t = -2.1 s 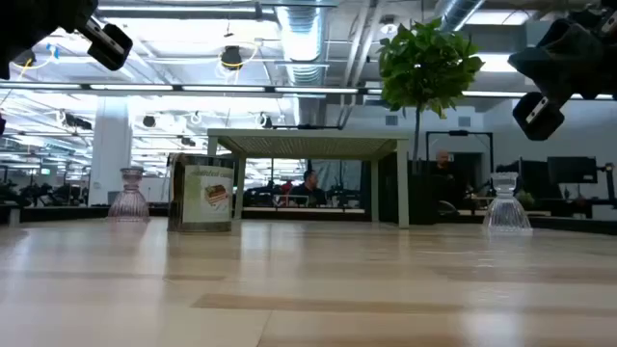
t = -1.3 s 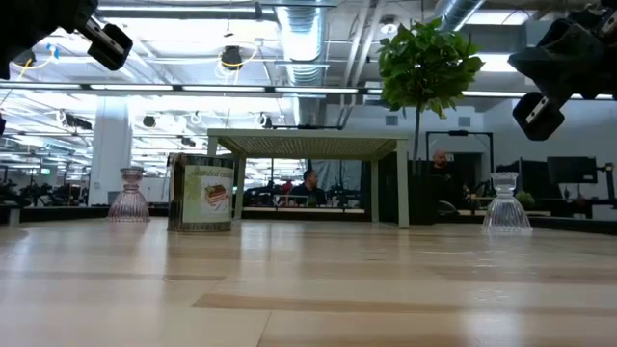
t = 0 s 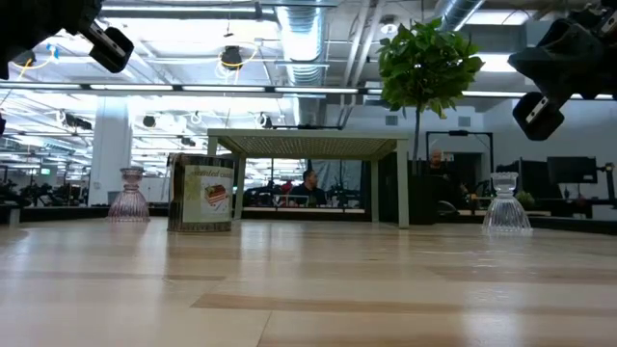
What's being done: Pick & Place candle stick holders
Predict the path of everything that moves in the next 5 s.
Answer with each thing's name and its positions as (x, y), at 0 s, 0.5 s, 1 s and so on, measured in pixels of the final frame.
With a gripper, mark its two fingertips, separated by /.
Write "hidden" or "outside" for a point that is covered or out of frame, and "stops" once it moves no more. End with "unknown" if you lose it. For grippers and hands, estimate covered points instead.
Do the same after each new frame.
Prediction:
scented candle jar with label: (201, 193) (201, 193) (201, 193) (201, 193) (201, 193) (201, 193) (201, 193) (201, 193) (202, 187) (204, 181) (263, 95)
left gripper: (91, 25)/(91, 23) (122, 4)/(124, 0) outside outside (223, 25)/(228, 12) (169, 70)/(183, 60) (159, 114)/(181, 108) (149, 167)/(179, 160) (163, 159)/(181, 155) (176, 152)/(184, 149) (234, 82)/(239, 79)
right gripper: (508, 59)/(508, 62) (494, 73)/(494, 76) (493, 71)/(490, 80) (493, 68)/(486, 83) (491, 65)/(481, 93) (489, 66)/(479, 97) stops

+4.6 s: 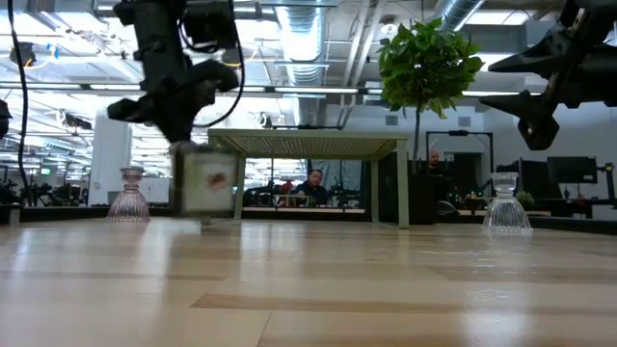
scented candle jar with label: (204, 180) (277, 74) (303, 72) (317, 95) (331, 119) (330, 121) (329, 123) (329, 124) (341, 125) (346, 126) (348, 126)
left gripper: (178, 150)/(184, 148) (248, 65)/(253, 62) (275, 66)/(280, 62) (291, 87)/(296, 84) (308, 109)/(311, 106) (295, 98)/(299, 96) (283, 88)/(286, 85) (297, 111)/(301, 108) (318, 133)/(322, 131) (299, 111)/(303, 109) (266, 80)/(270, 78)
right gripper: (488, 67)/(478, 99) (488, 67)/(478, 99) (488, 67)/(478, 99) (488, 67)/(478, 99) (488, 67)/(478, 99) (486, 69)/(478, 100) (484, 71)/(477, 100) (482, 72)/(476, 102) (481, 72)/(476, 103) (491, 61)/(487, 93) (502, 51)/(501, 78)

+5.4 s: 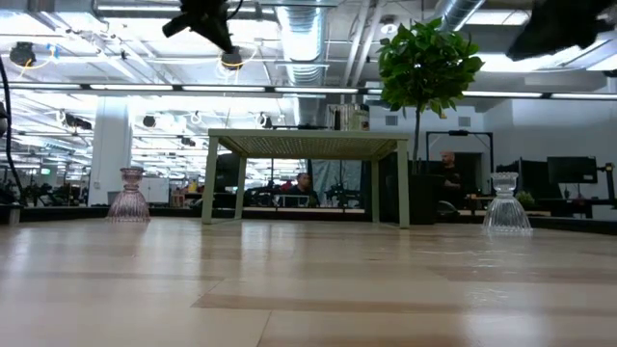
clear glass candlestick holder: (506, 203) (506, 203) (506, 203) (506, 203) (505, 201) (498, 190) (491, 178) (436, 128) (361, 76) (333, 108) (327, 113)
left gripper: (229, 53)/(233, 50) (228, 52)/(239, 43) (225, 48)/(237, 38) (222, 44)/(236, 32) (220, 41)/(234, 27) (220, 41)/(234, 27) (220, 41)/(234, 27) (220, 41)/(234, 27) (219, 40)/(234, 26) stops
right gripper: (507, 55)/(514, 61) (508, 114)/(522, 115) (504, 136)/(517, 137) (499, 158)/(513, 159) (495, 173)/(508, 174) (491, 159)/(504, 159) (487, 144)/(500, 144) (438, 93)/(450, 94) (365, 42)/(376, 44) (329, 78)/(342, 79) (322, 85)/(335, 86)

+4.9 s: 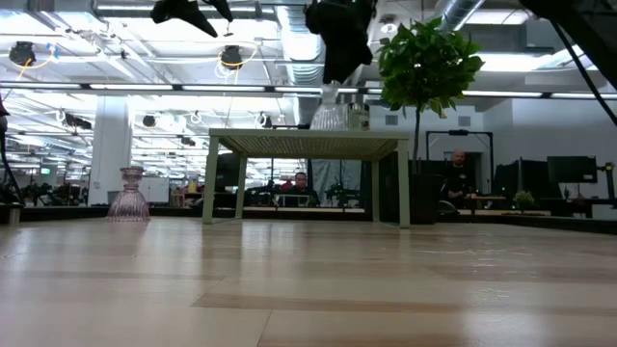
clear glass candlestick holder: (329, 113) (321, 115) (316, 116) (316, 116) (316, 116) (317, 117) (317, 118) (317, 119) (315, 122) (310, 125) (306, 128)
left gripper: (217, 37)/(231, 22) (217, 37)/(231, 22) (217, 37)/(231, 22) (240, 33)/(247, 24) (294, 44)/(297, 42) (304, 79)/(307, 76) (313, 113)/(316, 110) (324, 120)/(327, 117) (323, 126)/(327, 123) (314, 131)/(318, 128) (306, 136)/(309, 134)
right gripper: (324, 84)/(336, 85) (316, 91)/(329, 91) (307, 84)/(320, 89) outside outside outside outside outside outside outside outside

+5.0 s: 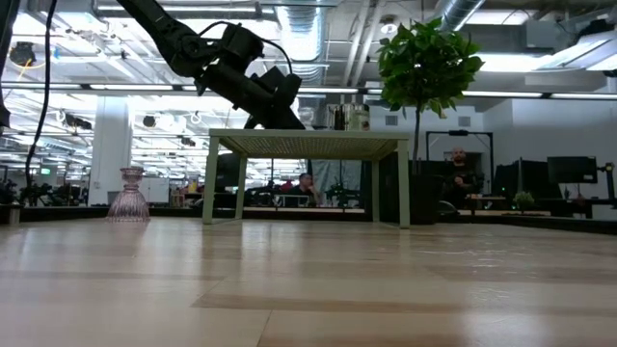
pink glass candlestick holder: (129, 196) (129, 196) (129, 196) (129, 196) (129, 196) (129, 196) (129, 196) (131, 196) (137, 196) (142, 196) (151, 154)
left gripper: (306, 136)/(309, 134) (257, 133)/(266, 130) (208, 129)/(222, 125) (172, 121)/(191, 119) (136, 130)/(161, 130) (121, 151)/(147, 151) (119, 165)/(146, 165) (123, 173)/(149, 173) (128, 178)/(150, 177) (133, 182)/(151, 181) (141, 143)/(159, 141)

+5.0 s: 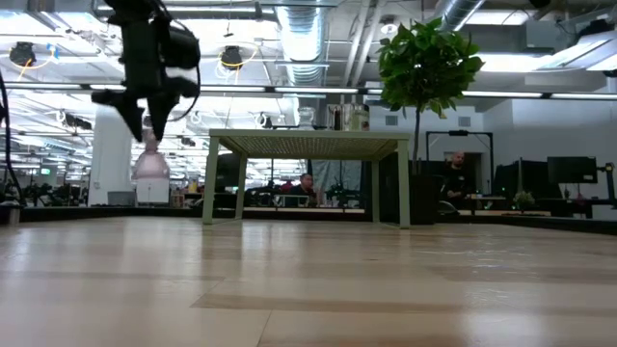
pink glass candlestick holder: (151, 154) (190, 116) (238, 113) (249, 117) (250, 120) (253, 123) (261, 126) (264, 127) stops
left gripper: (141, 143)/(159, 141) (176, 105)/(194, 99) (224, 101)/(241, 95) (238, 106)/(254, 101) (242, 112)/(258, 107) (246, 116)/(262, 111) (254, 121)/(269, 118) (258, 119)/(275, 117) (260, 99)/(280, 97) (248, 31)/(257, 16) outside
right gripper: outside outside outside outside outside outside outside outside outside (499, 45)/(504, 48) (522, 53)/(528, 55)

